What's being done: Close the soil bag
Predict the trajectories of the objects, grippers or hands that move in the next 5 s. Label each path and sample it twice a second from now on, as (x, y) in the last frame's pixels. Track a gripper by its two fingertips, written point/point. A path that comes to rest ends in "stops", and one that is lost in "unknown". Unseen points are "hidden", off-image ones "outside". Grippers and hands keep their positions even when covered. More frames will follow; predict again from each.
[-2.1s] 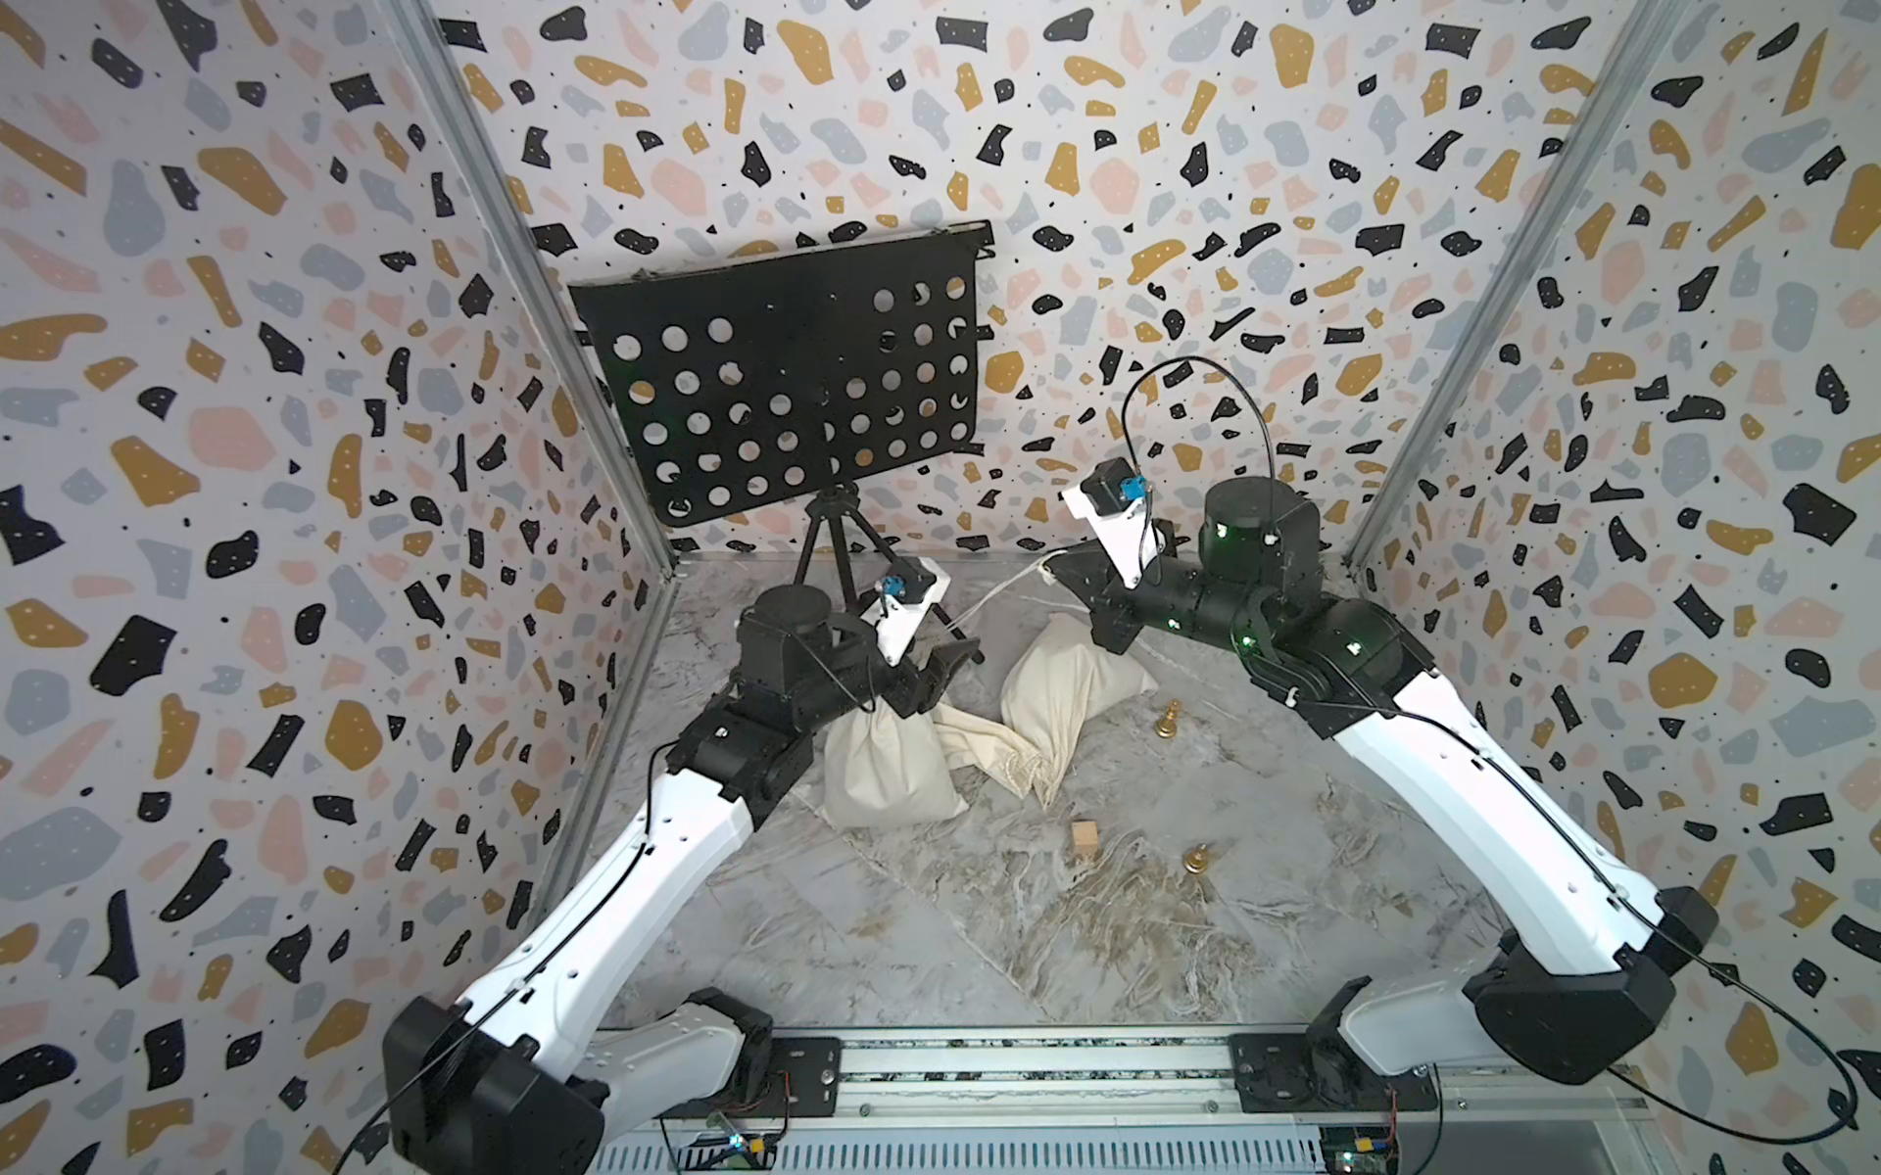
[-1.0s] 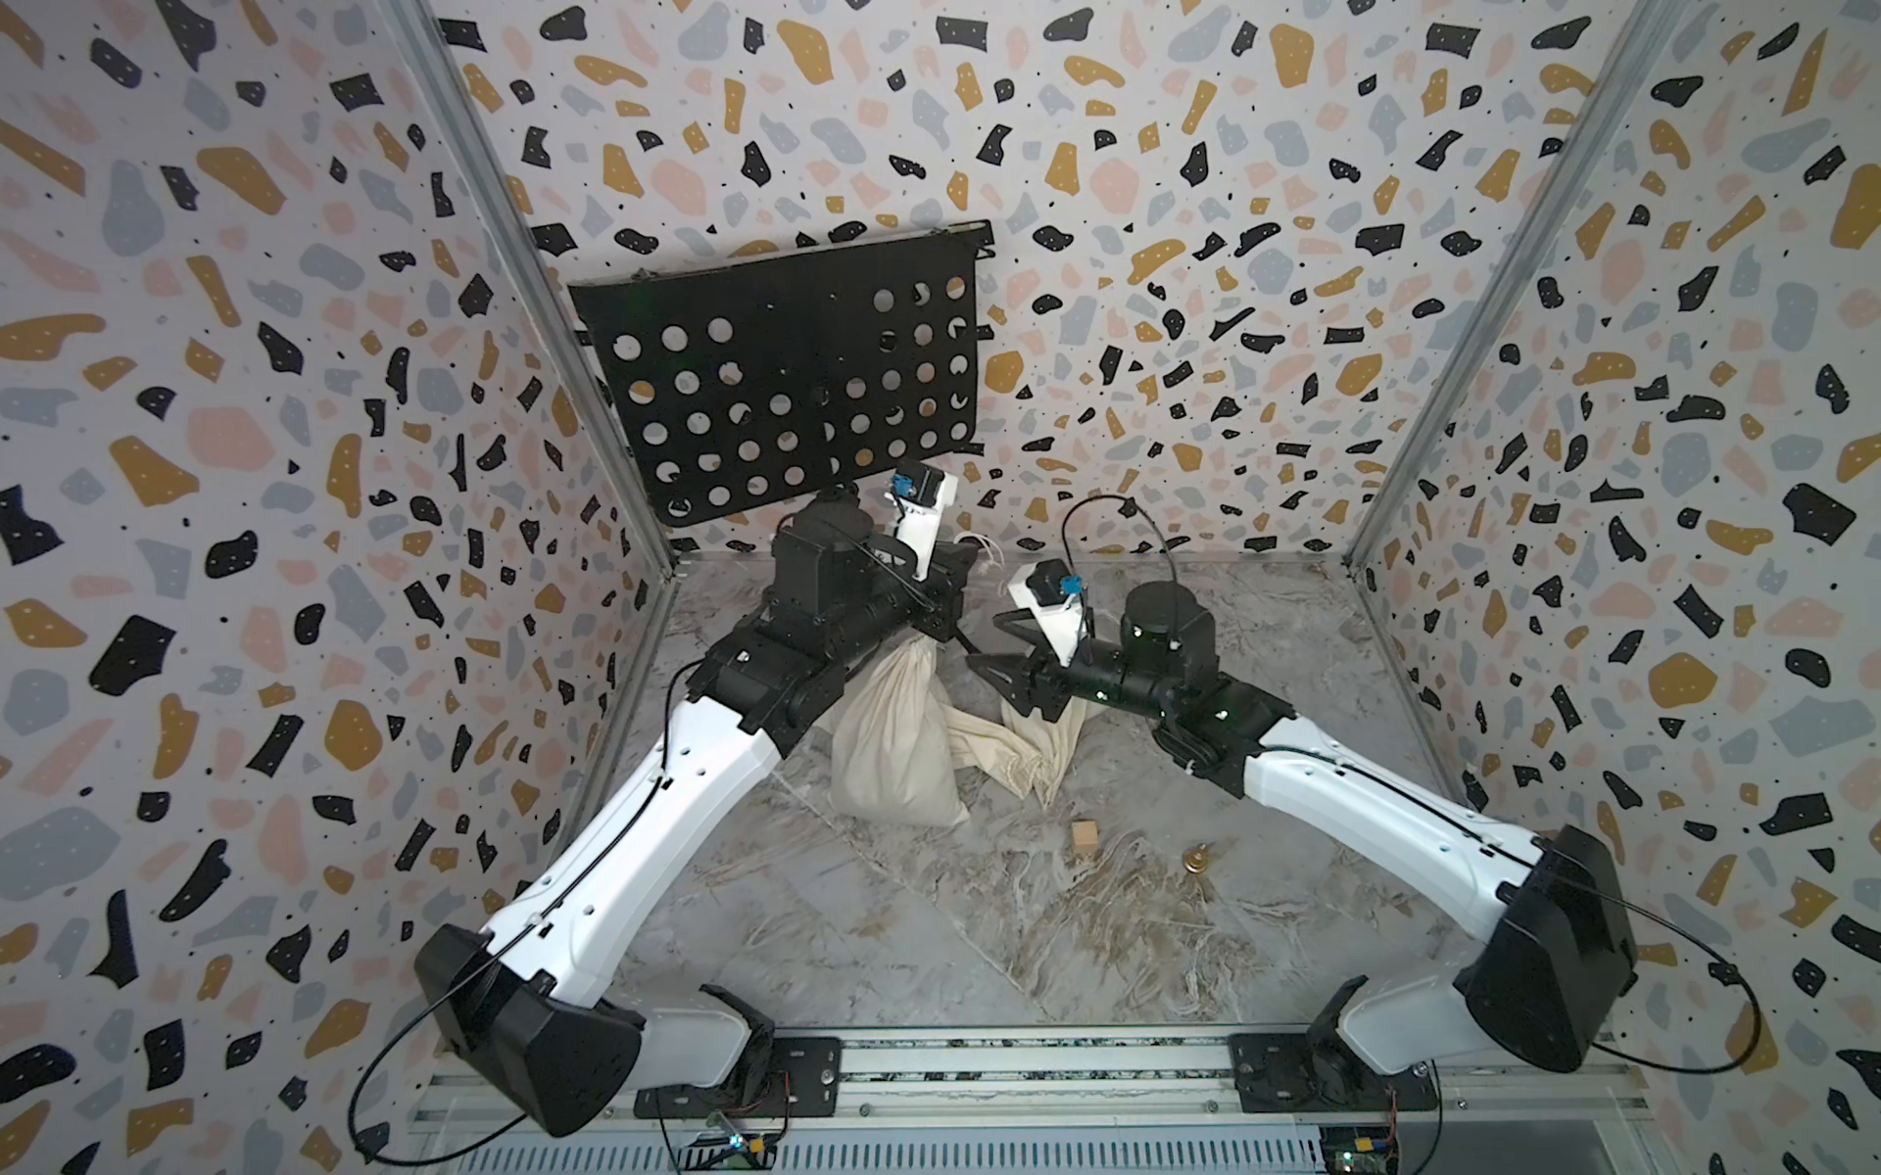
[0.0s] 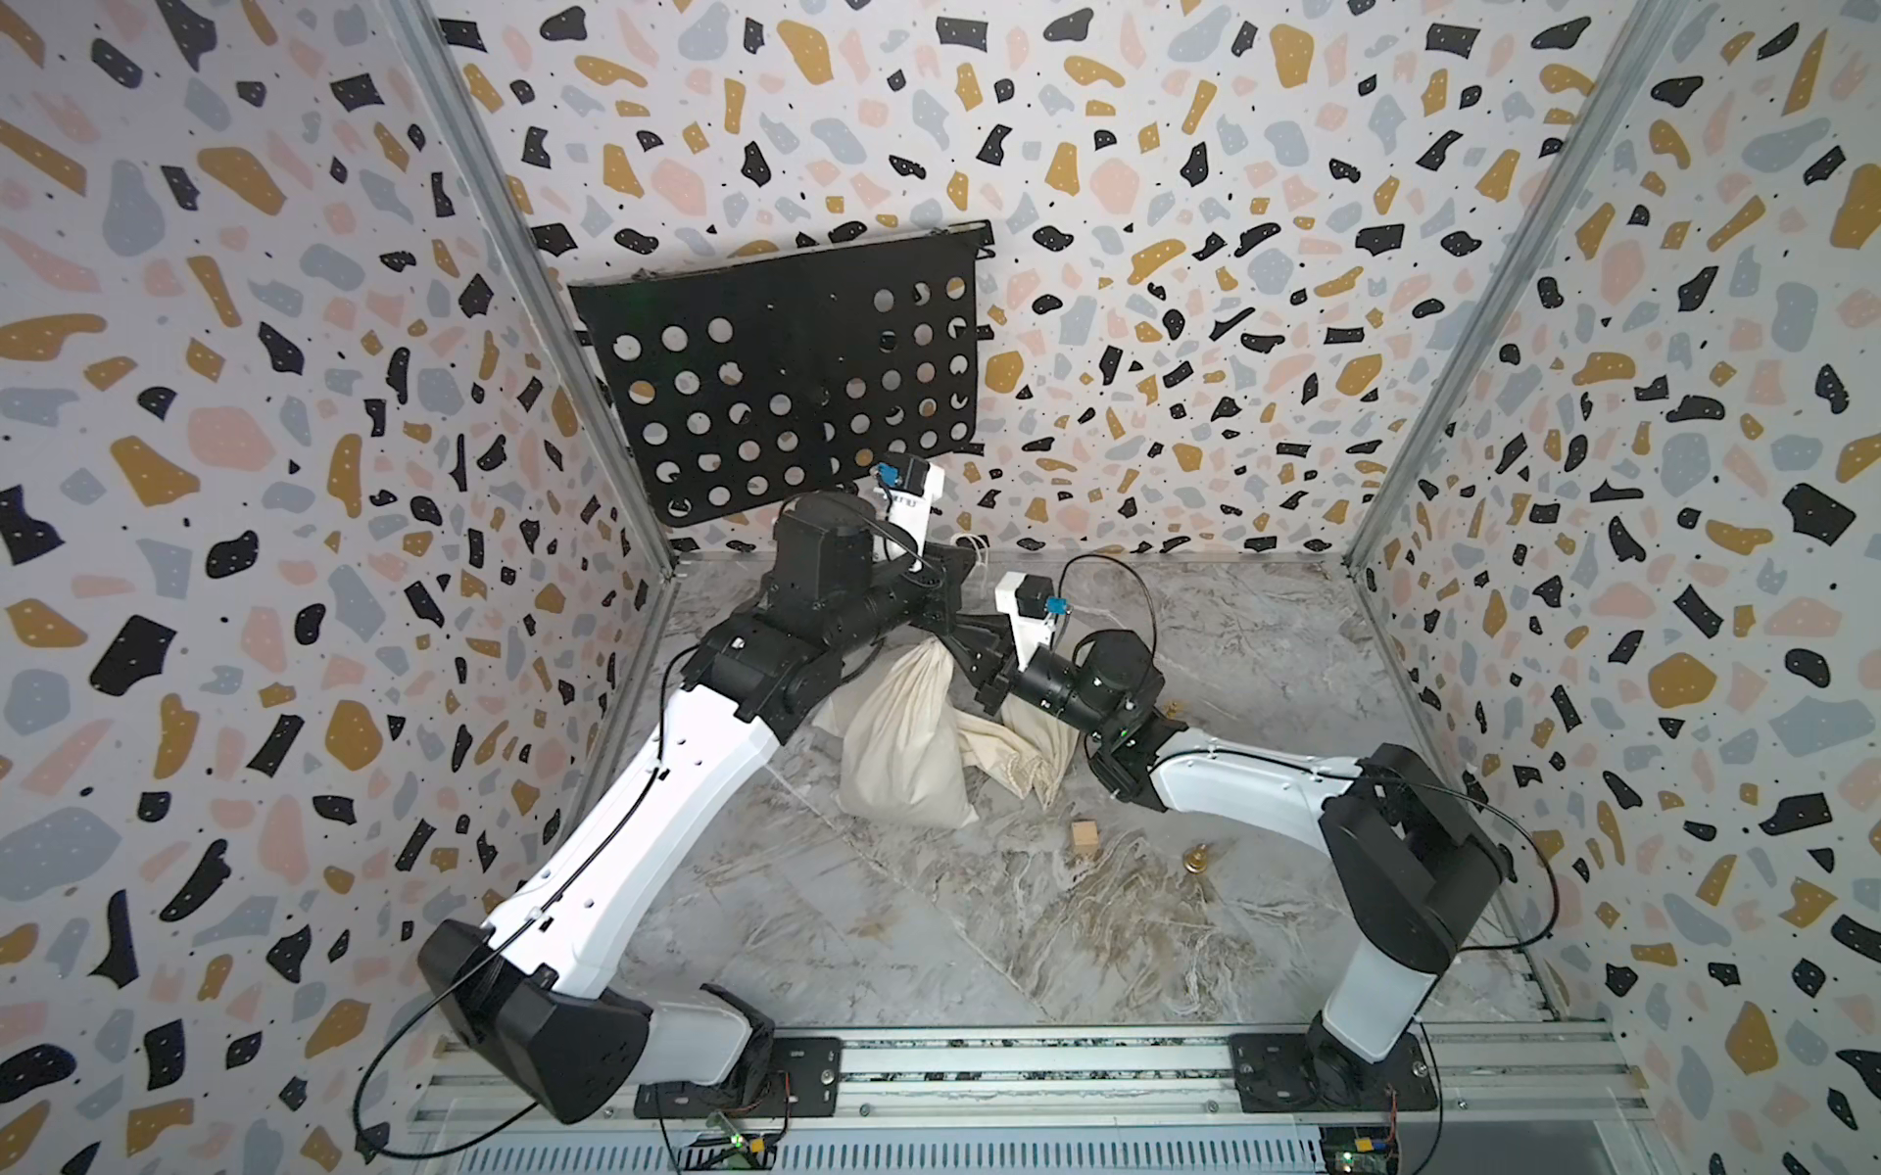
cream drawstring soil bag: (905, 740) (912, 736) (941, 714) (979, 735) (980, 736) (970, 728) (960, 735) (912, 764) (855, 798) stops
robot's left gripper: (975, 554)/(975, 554) (979, 553)/(979, 553) (970, 531)/(970, 531) (971, 539)/(971, 539) (982, 540)/(982, 540) (987, 560)/(987, 560) (958, 562)/(958, 562) (789, 651)/(789, 651) (731, 757)/(745, 754) (781, 693)/(845, 688) (975, 747)/(1025, 766)
robot's right gripper: (935, 629)/(940, 622) (951, 644)/(961, 635) (954, 715)/(970, 699) (966, 700)/(1004, 651) (954, 626)/(969, 608) (961, 664)/(972, 652) (970, 726)/(975, 721) (897, 815)/(918, 780) (1043, 792)/(1083, 764) (1053, 759)/(1085, 747) (1105, 728)/(1130, 724)

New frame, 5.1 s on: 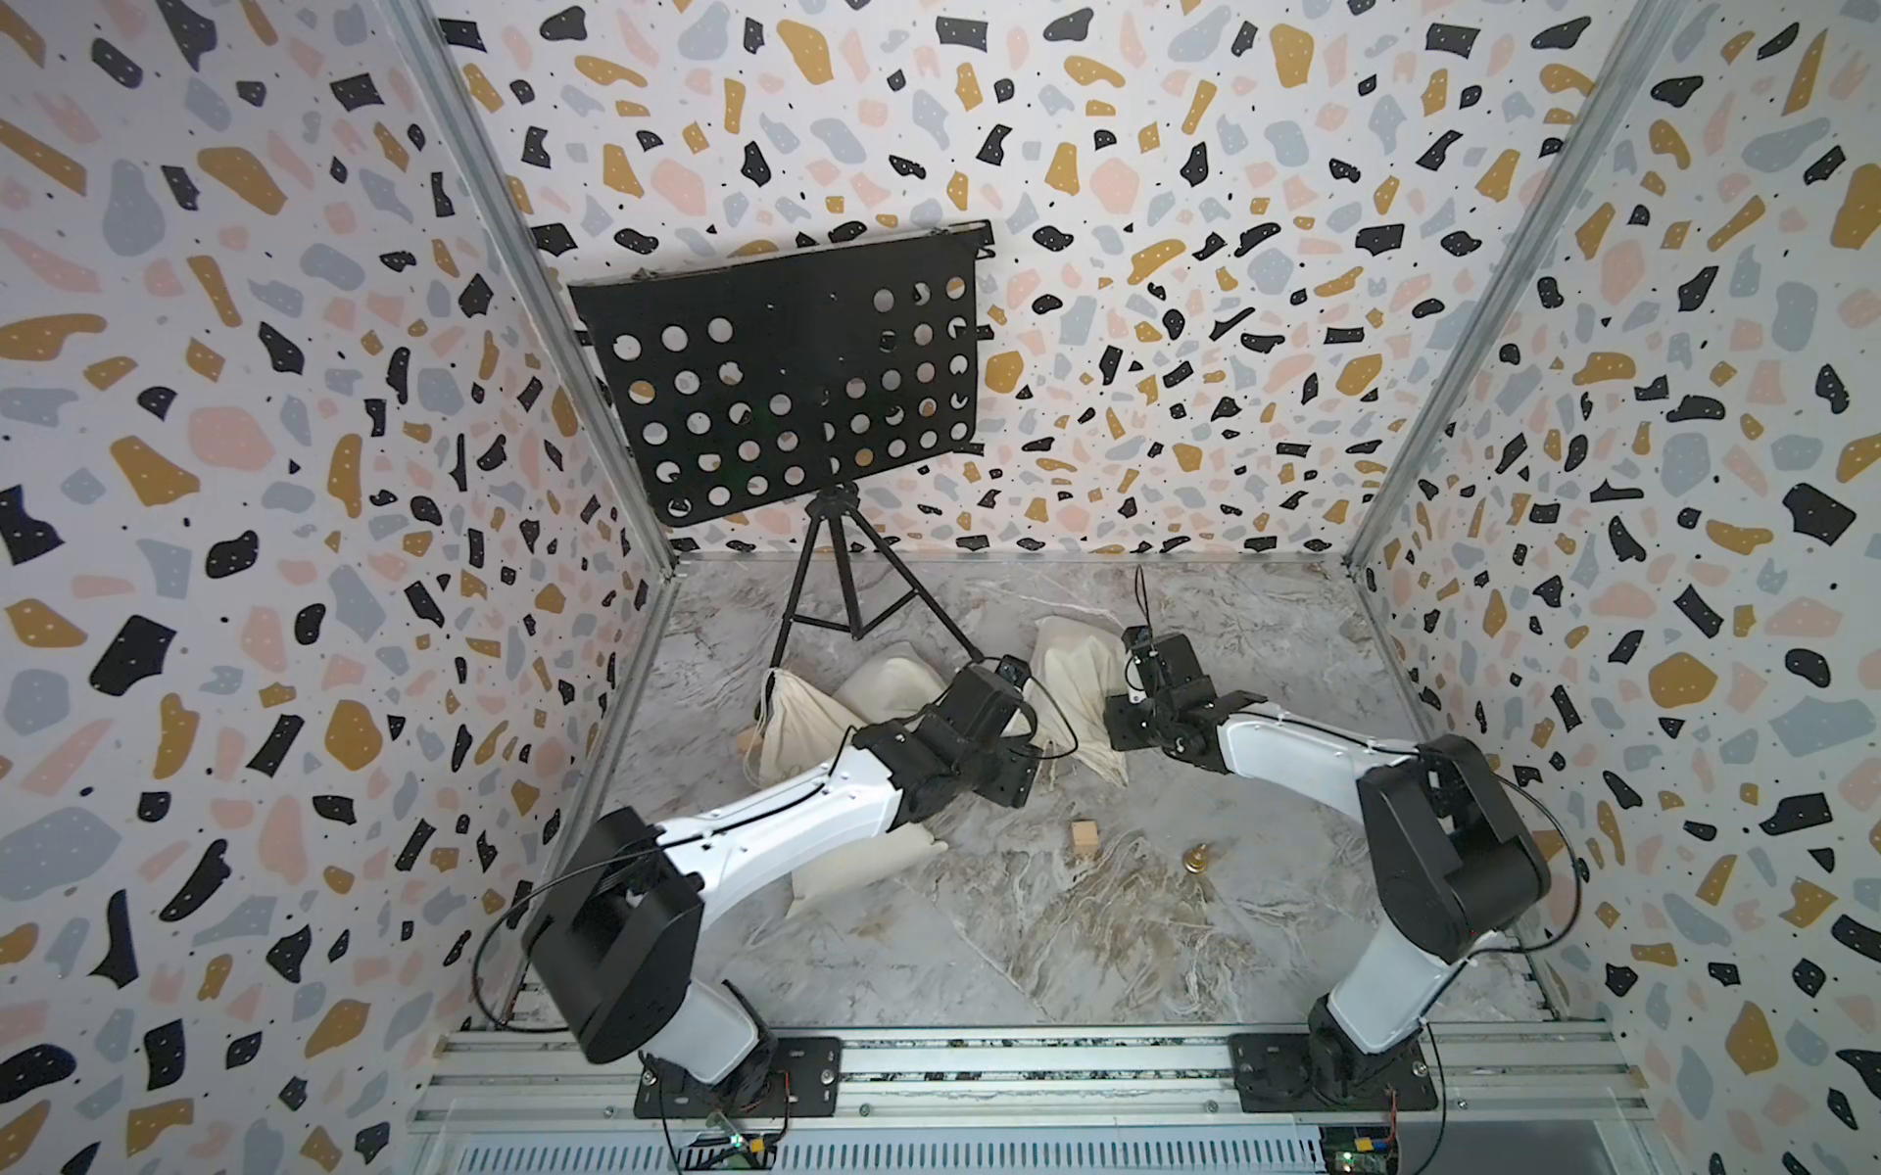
cream drawstring soil bag: (929, 720) (929, 720) (929, 720) (929, 720) (929, 720) (929, 720) (929, 720) (929, 720) (935, 711) (1006, 697) (1029, 740)
robot's left gripper: (989, 742)/(1038, 761) (1001, 765)/(1012, 771) (973, 702)/(980, 706) (1007, 740)/(1042, 758) (960, 726)/(960, 726) (954, 717)/(954, 717) (955, 718)/(955, 718) (949, 716)/(949, 716) (939, 715)/(939, 715) (882, 629)/(910, 632) (939, 600)/(989, 625)
robot's right gripper: (1105, 718)/(1135, 715) (1117, 707)/(1159, 702) (1084, 723)/(1131, 708) (1106, 725)/(1168, 710) (1060, 752)/(1109, 727) (1026, 773)/(1069, 747) (1011, 767)/(1055, 741) (1028, 764)/(1057, 747) (1038, 743)/(1042, 741) (1031, 590)/(1032, 589) (998, 605)/(999, 604)

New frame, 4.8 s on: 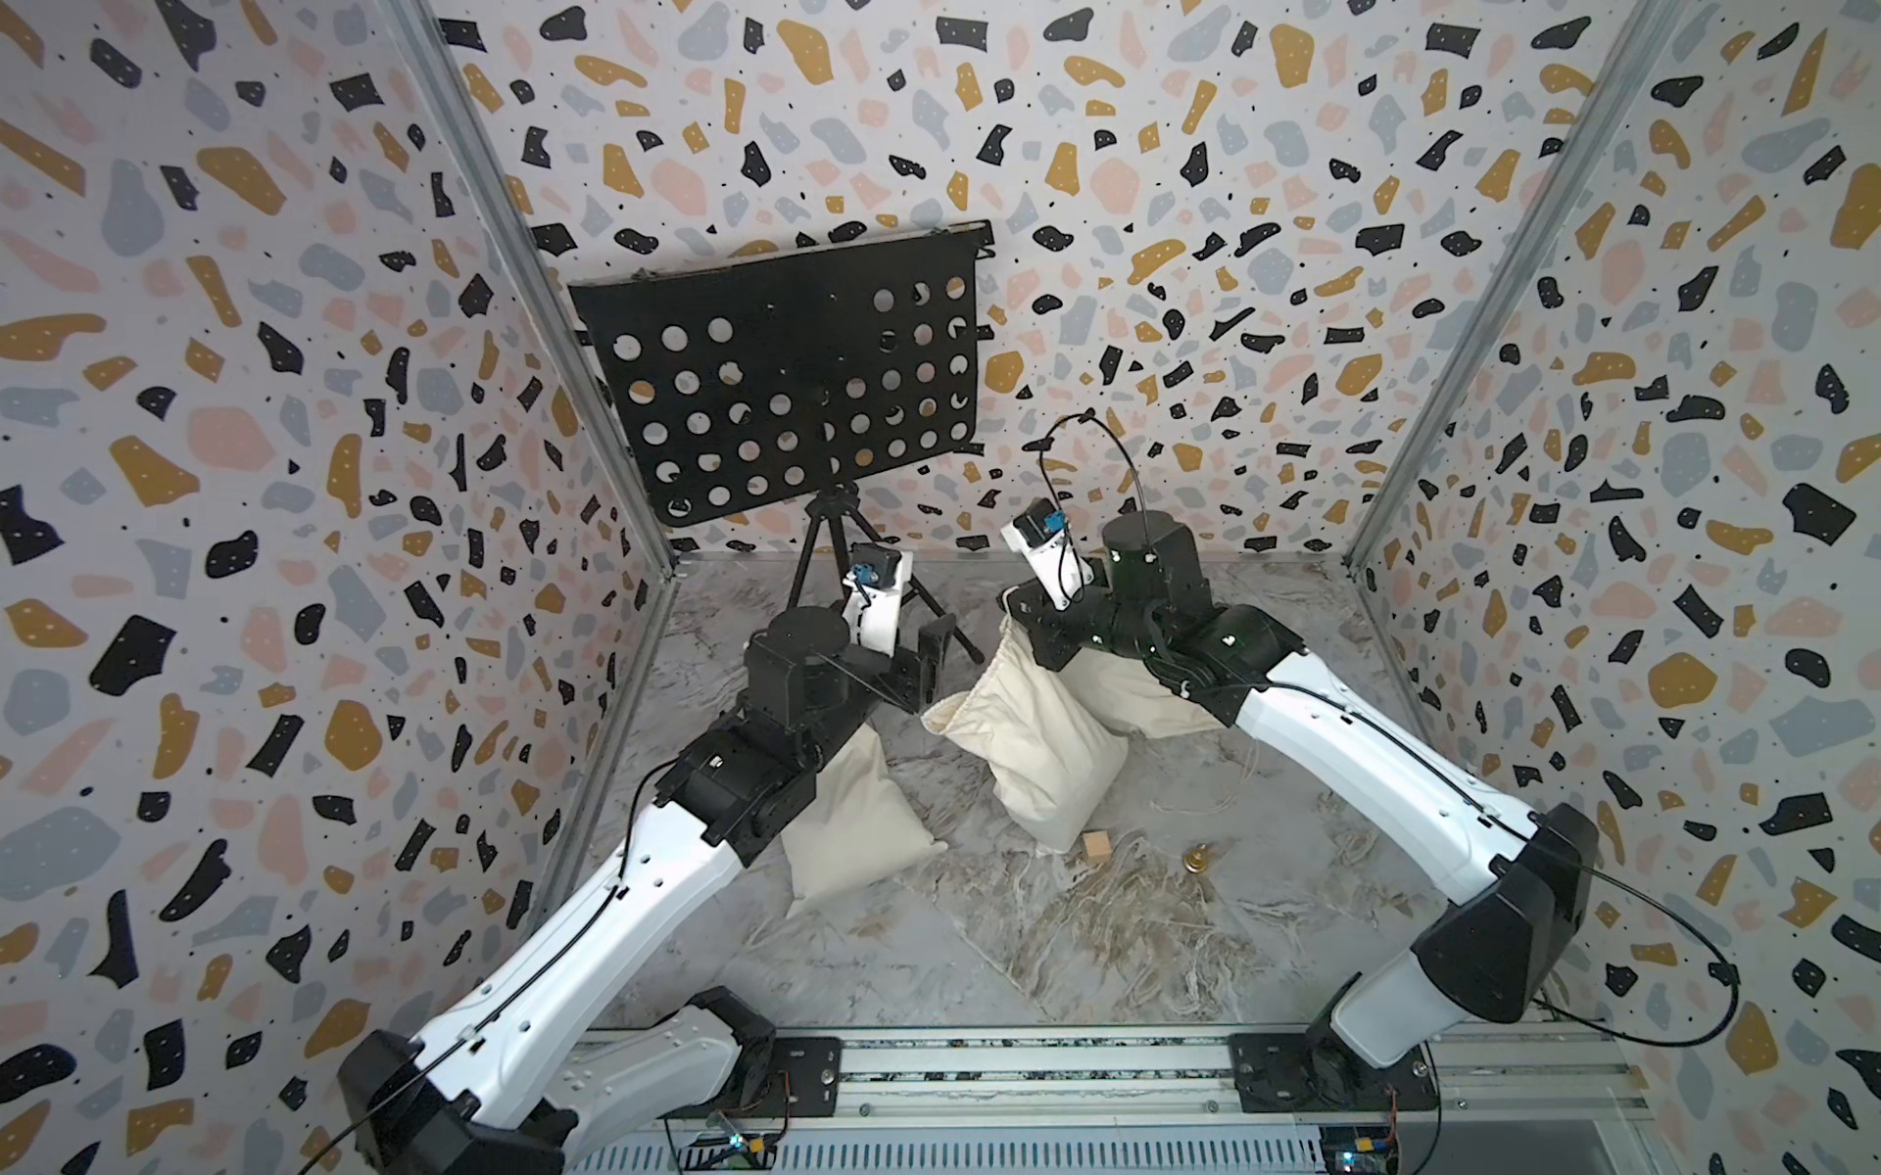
cream drawstring soil bag: (1032, 737) (1023, 746) (1032, 728) (1032, 728) (1038, 723) (1002, 693) (1005, 692) (996, 710) (988, 728) (988, 731) (1002, 736)
robot's left gripper: (900, 599)/(955, 618) (982, 615)/(1022, 641) (1011, 603)/(1016, 606) (1054, 609)/(1059, 612) (1064, 609)/(1066, 610) (966, 587)/(984, 595) (965, 575)/(1000, 598) (1010, 554)/(1010, 554) (986, 550)/(986, 550) stops
robot's right gripper: (999, 600)/(1000, 599) (996, 602)/(997, 601) (1010, 597)/(1012, 596) (1048, 589)/(1050, 588) (1118, 594)/(1120, 593) (1033, 530)/(1035, 528) (1009, 526)/(1010, 524) (998, 541)/(999, 540) (1026, 605)/(1054, 578) (959, 602)/(973, 586) (992, 623)/(997, 618)

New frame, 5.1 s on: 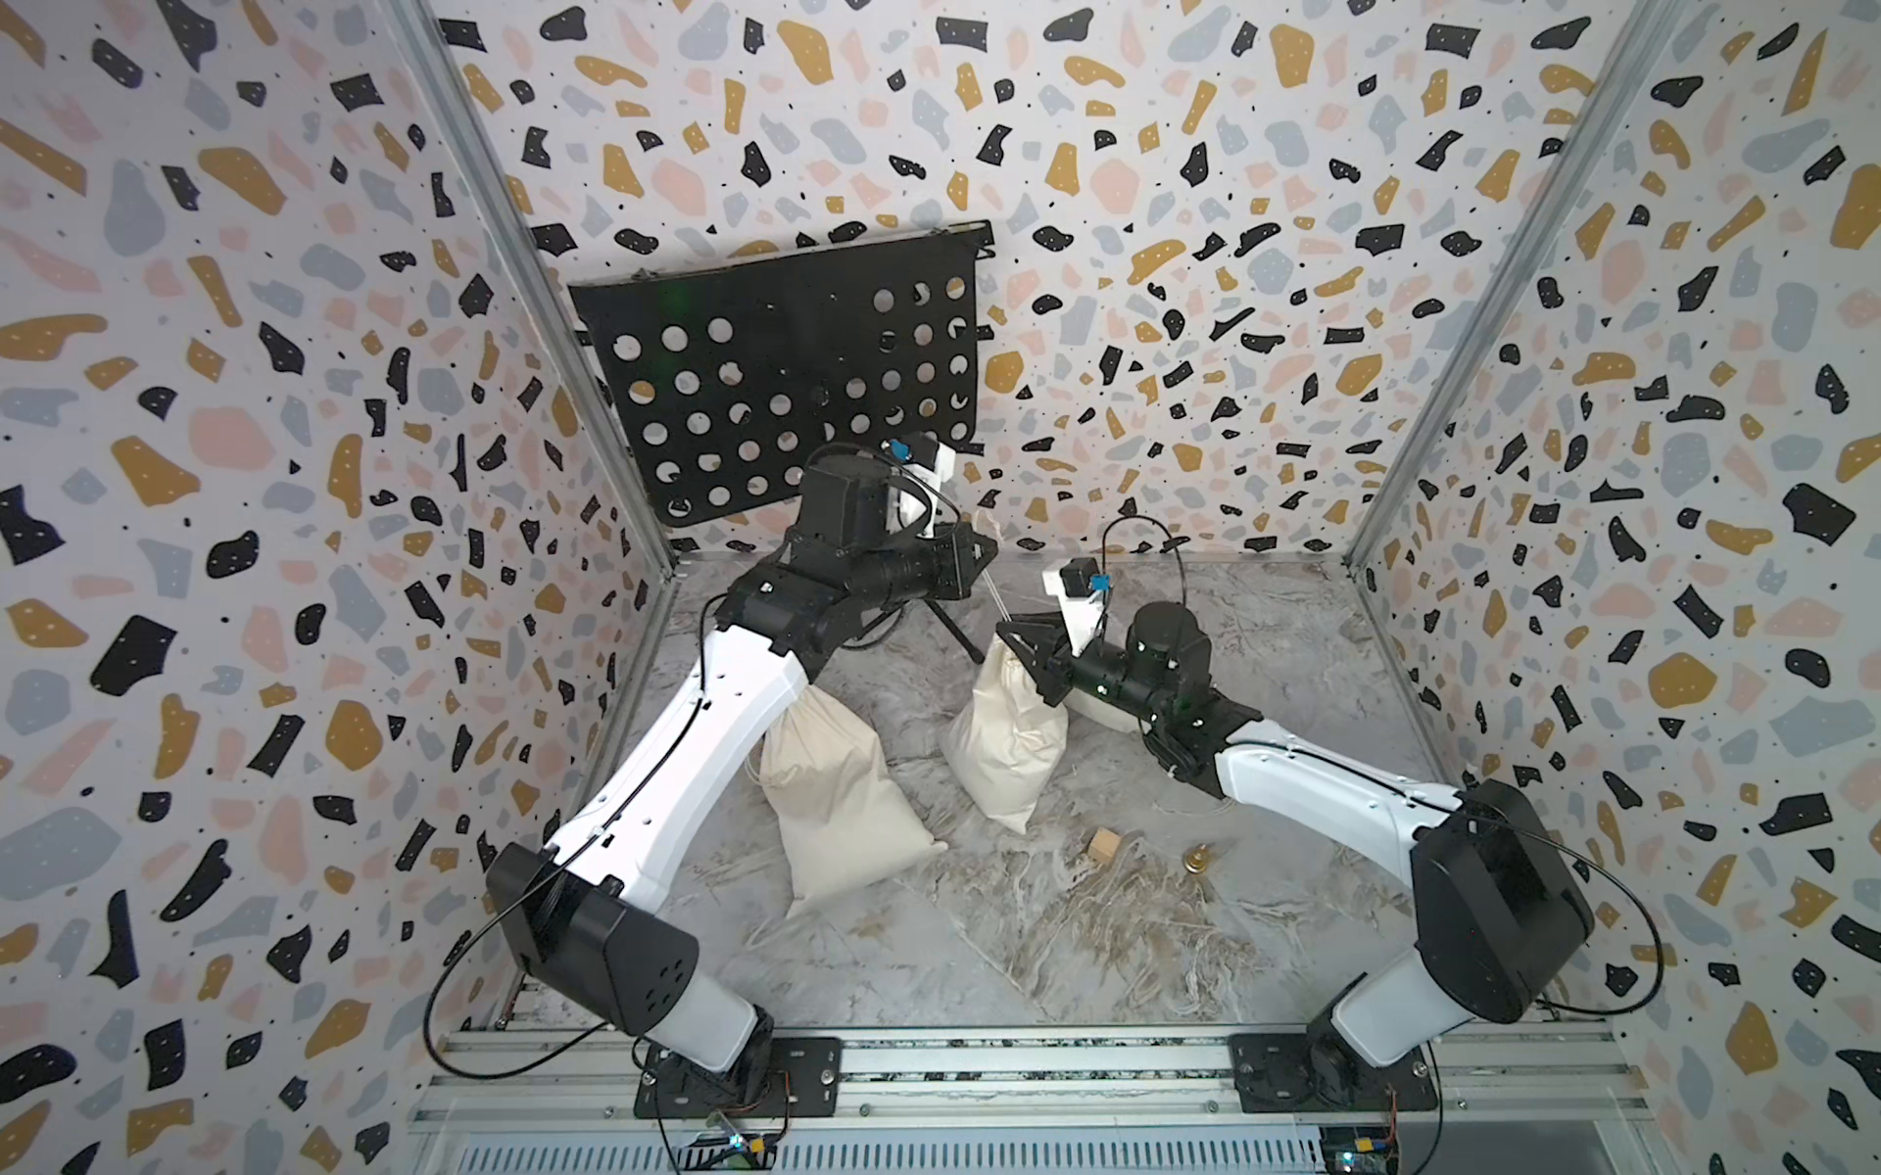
cream drawstring soil bag: (1005, 737) (996, 705) (1002, 690) (1005, 706) (1002, 714) (999, 729) (1004, 728) (1015, 714) (1024, 711) (1002, 720) (1002, 720)
robot's left gripper: (989, 540)/(989, 540) (965, 510)/(965, 510) (982, 549)/(982, 549) (993, 537)/(993, 537) (1009, 541)/(1009, 541) (1014, 539)/(1014, 539) (971, 577)/(971, 577) (944, 560)/(944, 560) (925, 574)/(925, 574) (935, 545)/(935, 545) (933, 545)/(933, 545)
robot's right gripper: (1002, 638)/(1009, 632) (1025, 683)/(1043, 673) (1013, 677)/(1052, 643) (989, 633)/(1031, 603) (980, 621)/(1020, 591) (966, 601)/(987, 584) (1002, 626)/(1012, 620) (1000, 599)/(1012, 591) (1023, 668)/(1044, 649) (966, 652)/(1002, 601) (927, 620)/(935, 607)

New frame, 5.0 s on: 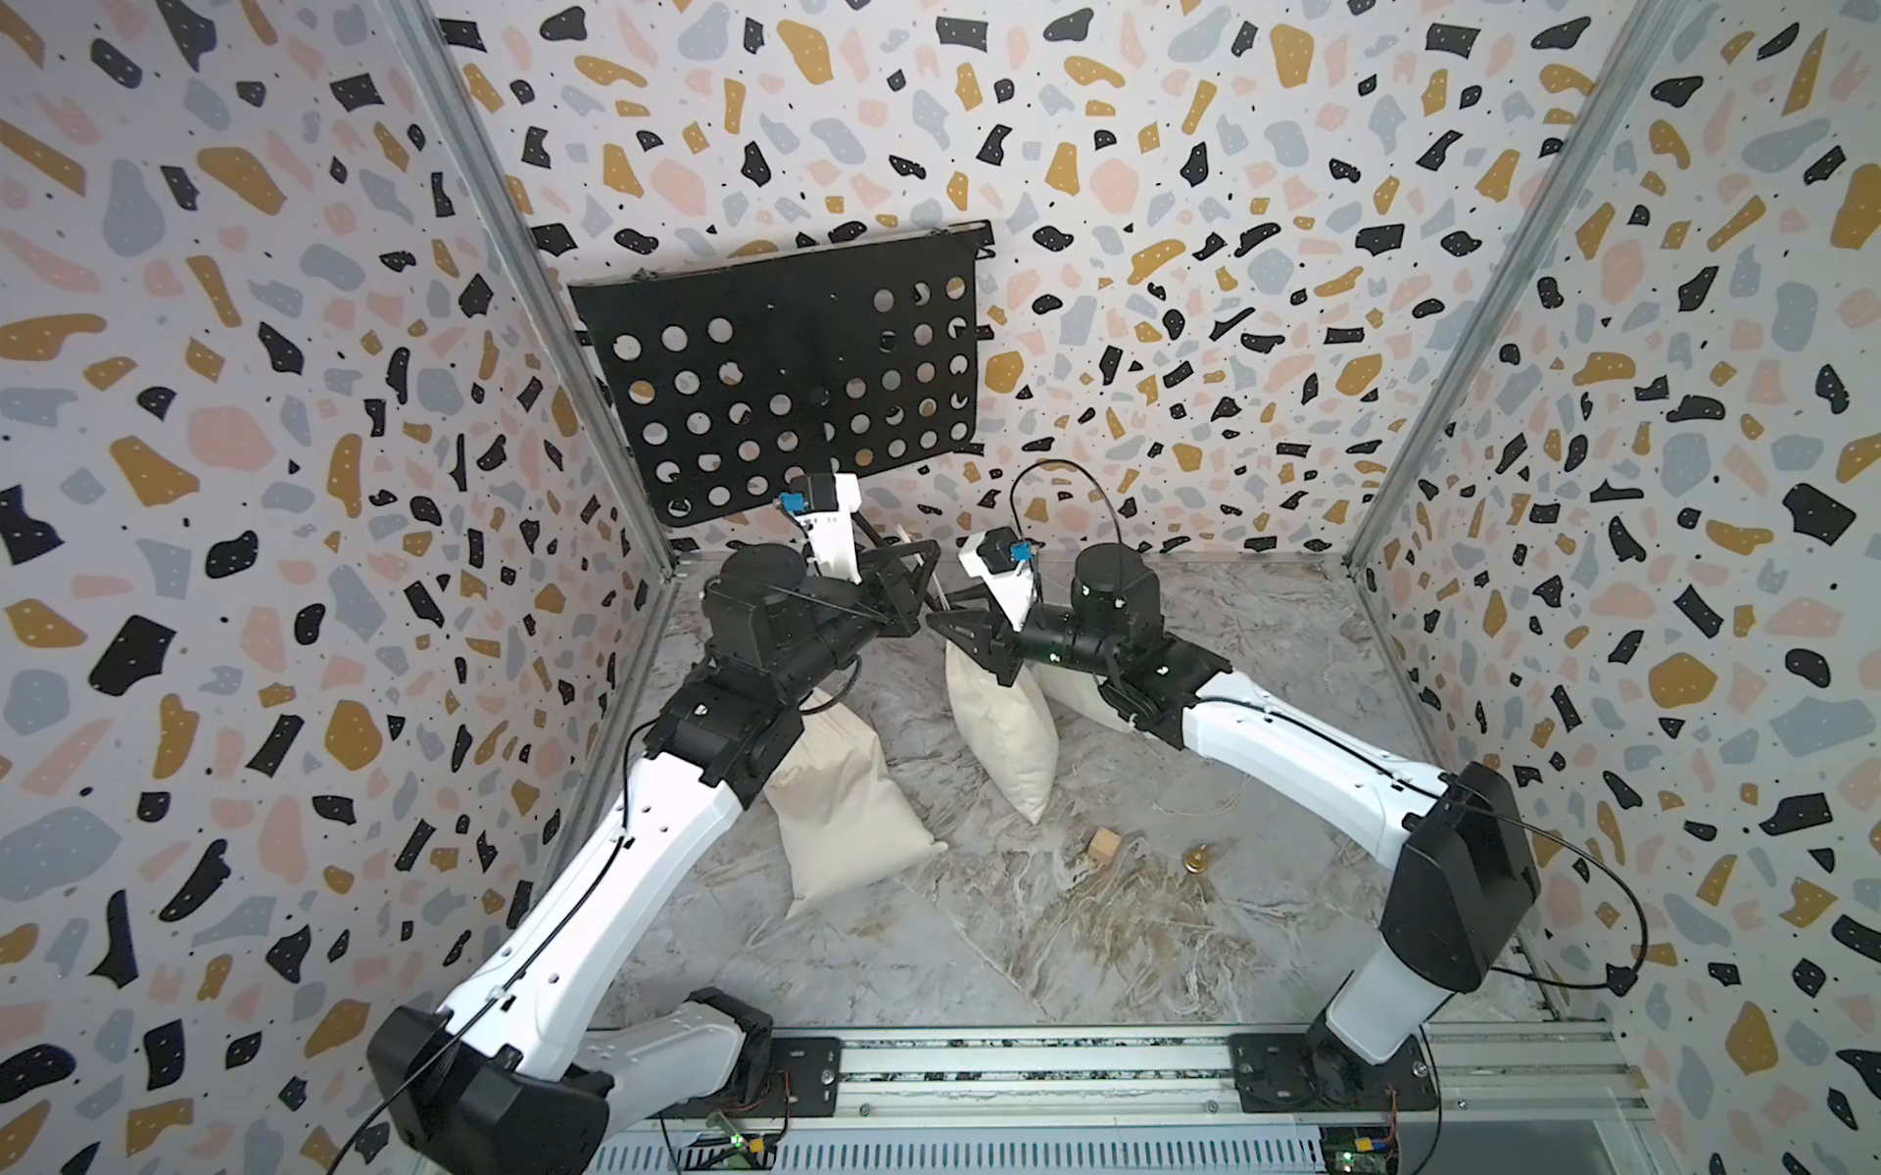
cream drawstring soil bag: (1002, 720) (1002, 720) (952, 723) (996, 713) (1023, 714) (973, 752) stops
robot's left gripper: (933, 545)/(933, 545) (921, 576)/(921, 576) (908, 556)/(908, 556) (919, 596)/(919, 596) (844, 695)/(844, 695) (709, 723)/(777, 698) (683, 755)/(761, 733) (721, 751)/(798, 738) (769, 729)/(841, 733) (771, 728)/(842, 733) (809, 731)/(812, 731)
robot's right gripper: (927, 620)/(936, 604) (947, 627)/(950, 622) (973, 592)/(979, 584) (992, 615)/(1002, 605) (1098, 673)/(1149, 645) (1249, 731)/(1328, 736) (1256, 745)/(1334, 751) (1243, 723)/(1318, 725) stops

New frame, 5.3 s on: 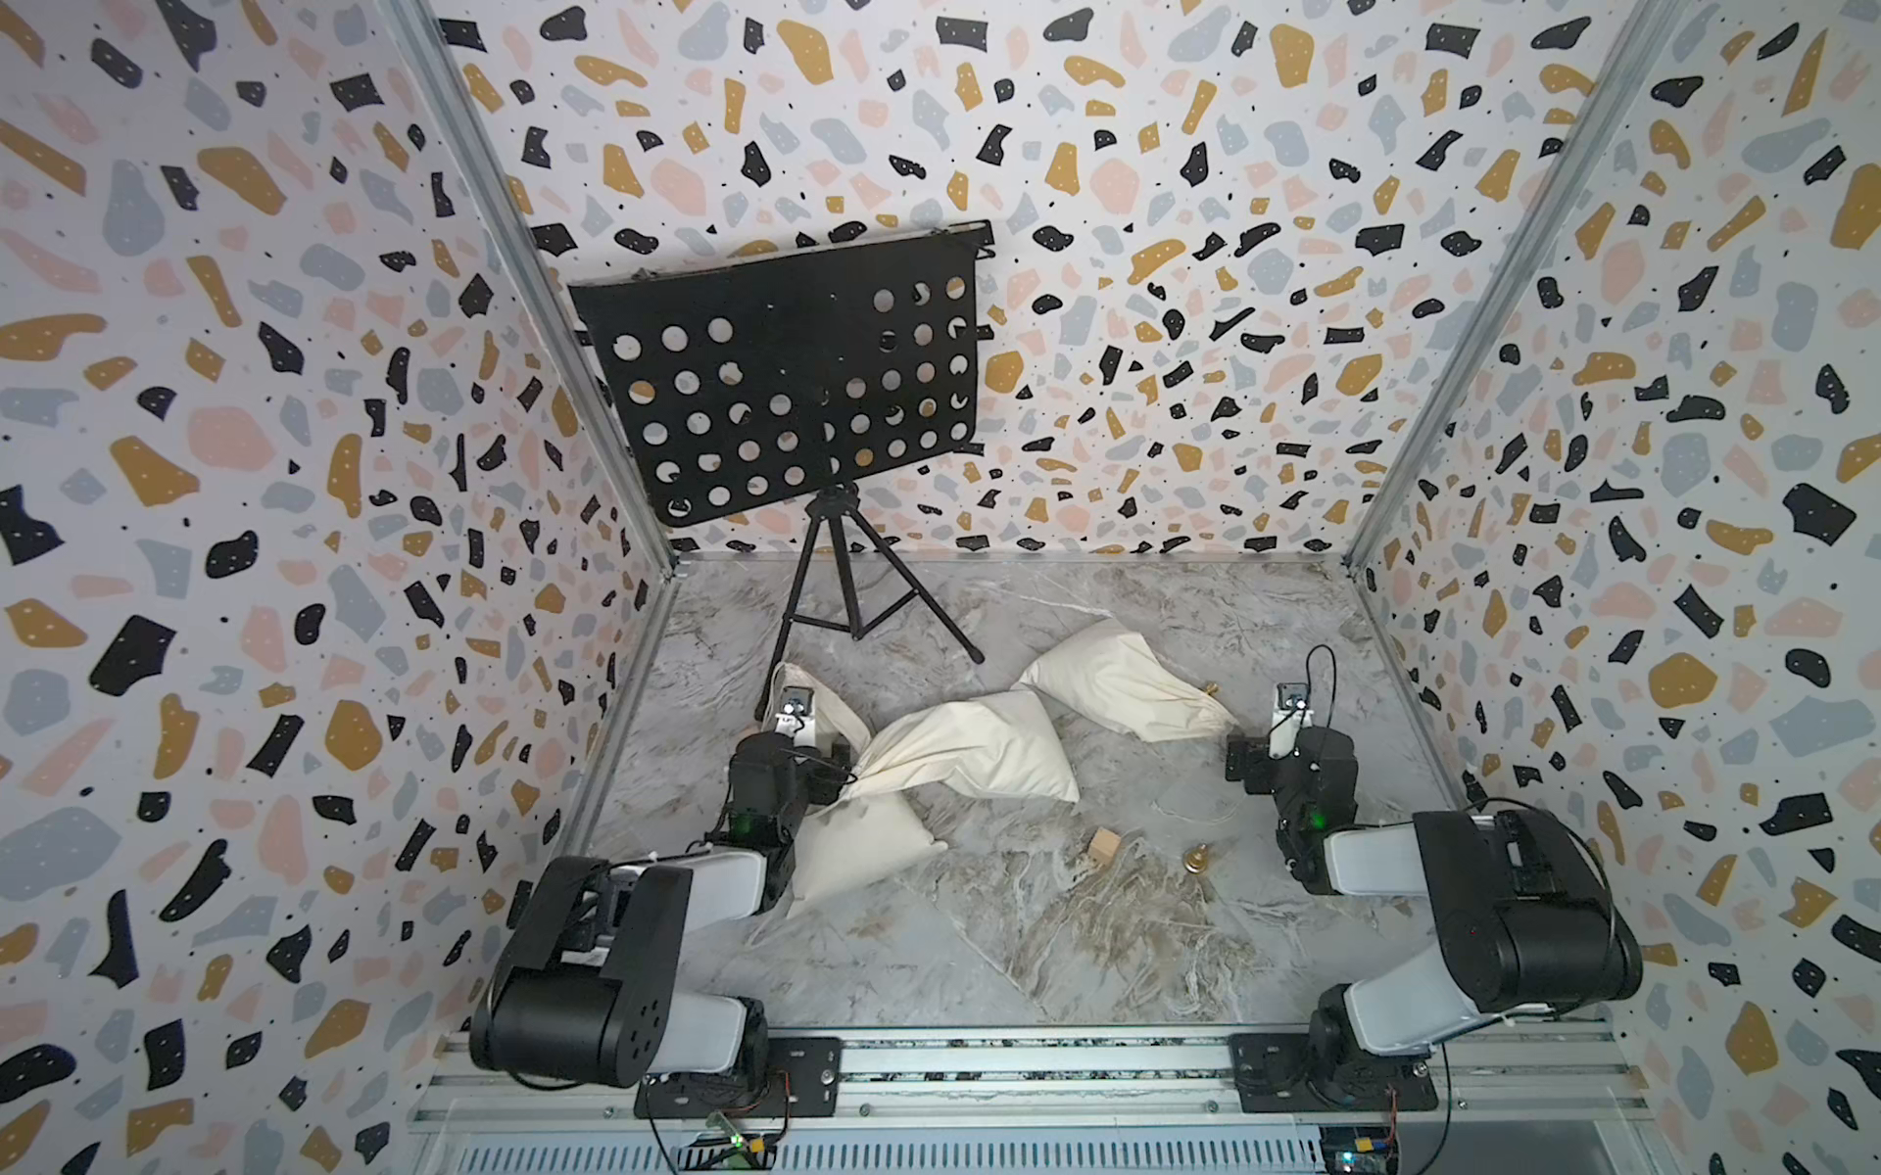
robot's left gripper: (785, 728)/(841, 734) (777, 727)/(848, 734) (839, 674)/(909, 715) (903, 693)/(952, 754) (918, 674)/(965, 743) (804, 674)/(884, 686) (732, 747)/(809, 742) (758, 735)/(831, 736) stops

